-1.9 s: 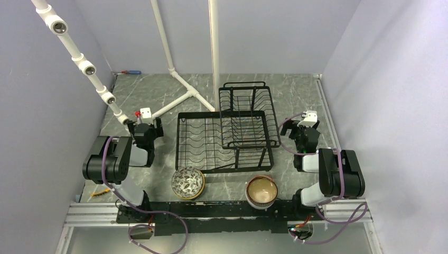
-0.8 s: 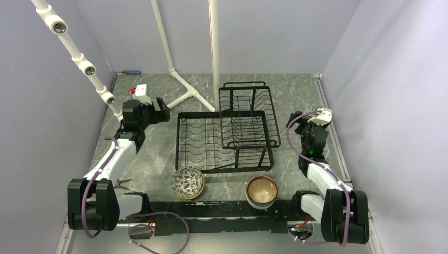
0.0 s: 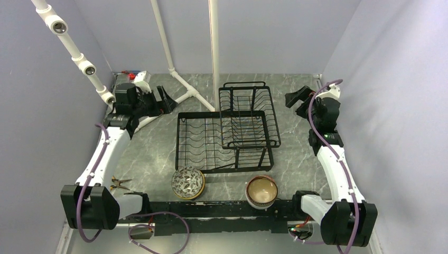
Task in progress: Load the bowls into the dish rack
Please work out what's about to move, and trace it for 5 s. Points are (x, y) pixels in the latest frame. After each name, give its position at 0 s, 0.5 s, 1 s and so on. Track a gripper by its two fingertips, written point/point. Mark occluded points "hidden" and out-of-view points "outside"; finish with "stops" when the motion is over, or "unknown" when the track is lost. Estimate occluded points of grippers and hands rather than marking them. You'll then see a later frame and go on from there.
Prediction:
pink bowl with black floral interior: (188, 182) (188, 182) (188, 182) (188, 182) (188, 182) (188, 182) (188, 182) (188, 182) (188, 182) (186, 181) (193, 155)
robot's left gripper: (161, 107)/(177, 104) (168, 135)/(183, 131) (175, 155)/(194, 155) (171, 159)/(187, 159) (180, 149)/(194, 155) (189, 152)/(196, 166) (188, 157)/(190, 173) (191, 165)/(191, 171) (189, 168)/(189, 168) (187, 166)/(187, 166) (186, 140)/(186, 140)
robot's right gripper: (287, 94)/(302, 103) (268, 98)/(281, 101) (256, 99)/(269, 99) (258, 96)/(272, 93) stops

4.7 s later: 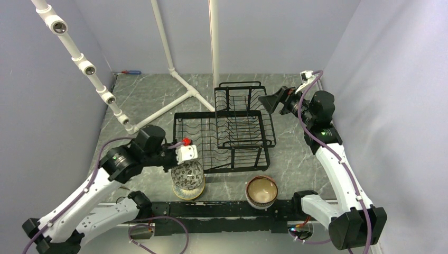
pink bowl with black floral interior: (187, 174) (199, 137) (213, 106) (225, 103) (230, 104) (235, 105) (240, 107) (242, 108) stops
robot's left gripper: (187, 158)/(187, 158) (186, 121)/(186, 121) (205, 91)/(205, 91) (221, 91)/(221, 91) (226, 89)/(226, 89) (227, 86)/(230, 91) (224, 85)/(235, 105) (216, 95)/(231, 109) (229, 104)/(239, 109) (240, 115)/(247, 115) (235, 117)/(246, 116)
robot's right gripper: (260, 97)/(275, 95) (257, 98)/(270, 95) (246, 103)/(255, 96) (234, 106)/(240, 97) (231, 103)/(236, 97) (233, 100)/(239, 95) (243, 98)/(244, 98) (244, 99)/(246, 98) (241, 97)/(242, 96) stops

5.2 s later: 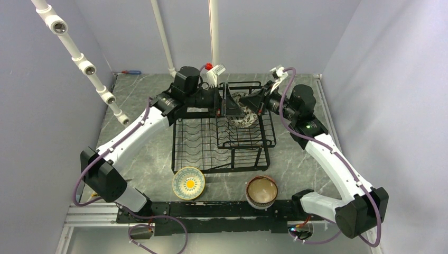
pink bowl with black floral interior: (242, 110) (242, 111) (235, 110) (225, 100) (223, 96) (235, 101) (243, 101) (243, 103) (242, 105) (240, 106) (234, 108)
robot's left gripper: (235, 114)/(245, 114) (237, 116)/(243, 115) (228, 113)/(235, 114) (220, 97)/(223, 99) (215, 85)/(219, 88) (232, 92)/(234, 95) (230, 89)/(242, 100) (229, 101)/(242, 111) (232, 105)/(243, 113) (232, 104)/(240, 110) (227, 104)/(235, 111)
robot's right gripper: (241, 98)/(242, 98) (242, 99)/(243, 98) (240, 100)/(246, 96) (241, 99)/(251, 93) (237, 106)/(248, 95) (235, 103)/(244, 95) (244, 98)/(245, 98) (244, 101)/(245, 100) (240, 102)/(241, 101) stops

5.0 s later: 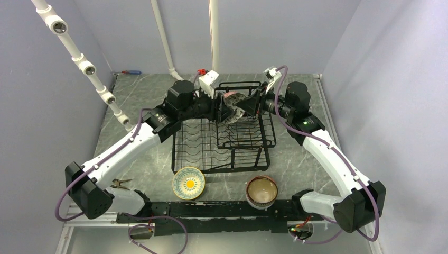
pink bowl with black floral interior: (233, 108) (230, 106) (236, 92) (242, 93) (242, 97) (242, 102) (240, 103) (236, 103) (231, 104) stops
robot's left gripper: (225, 105)/(234, 111) (219, 101)/(228, 109) (227, 88)/(235, 98) (235, 84)/(240, 96) (242, 90)/(242, 90) (243, 90)/(242, 90) (239, 92)/(239, 92) (236, 92)/(236, 94) (230, 78)/(228, 95) (228, 74)/(226, 93) (229, 80)/(228, 90)
robot's right gripper: (237, 103)/(240, 101) (238, 101)/(242, 98) (248, 98)/(261, 92) (259, 99)/(278, 97) (258, 102)/(275, 99) (255, 104)/(269, 100) (245, 107)/(255, 101) (240, 103)/(246, 99) (236, 105)/(239, 102) stops

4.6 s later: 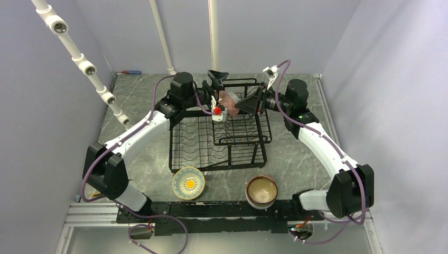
pink bowl with black floral interior: (230, 103) (233, 101) (237, 100) (238, 100) (238, 100) (238, 99) (238, 94) (236, 86) (234, 83) (236, 83) (239, 83)
robot's left gripper: (227, 74)/(225, 93) (229, 80)/(229, 87) (232, 79)/(232, 79) (233, 71)/(235, 90) (240, 85)/(238, 104) (241, 106)/(238, 116) (241, 111)/(240, 111) (241, 101)/(241, 101) (241, 100)/(241, 101) (240, 94)/(240, 106) (227, 87)/(232, 108)
robot's right gripper: (235, 105)/(237, 103) (237, 102)/(241, 99) (241, 101)/(247, 99) (254, 93)/(265, 91) (257, 95)/(269, 93) (257, 97)/(268, 95) (253, 98)/(269, 96) (242, 93)/(254, 91) (233, 87)/(240, 89) (232, 89)/(239, 89) (239, 84)/(250, 85)

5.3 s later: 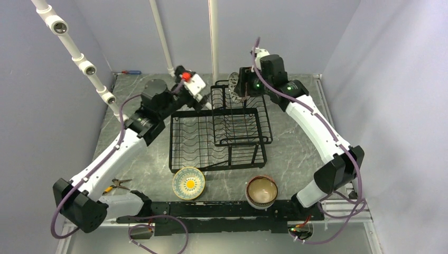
pink bowl with black floral interior: (237, 86) (236, 95) (230, 97) stops
robot's left gripper: (197, 74)/(212, 93) (172, 88)/(192, 99) (170, 101)/(189, 112) (170, 101)/(190, 112) (170, 102)/(190, 112) (170, 102)/(189, 112) (170, 102)/(189, 112) (171, 102)/(189, 113) (170, 104)/(189, 114) (170, 104)/(189, 115) (170, 119)/(190, 127)
robot's right gripper: (235, 90)/(248, 88) (232, 96)/(246, 92) (228, 97)/(241, 92) (223, 100)/(240, 93) (214, 101)/(231, 93) (215, 100)/(231, 93) (220, 98)/(236, 91) (225, 97)/(241, 90) (218, 99)/(238, 90) (216, 98)/(236, 89) (235, 91)/(253, 86)

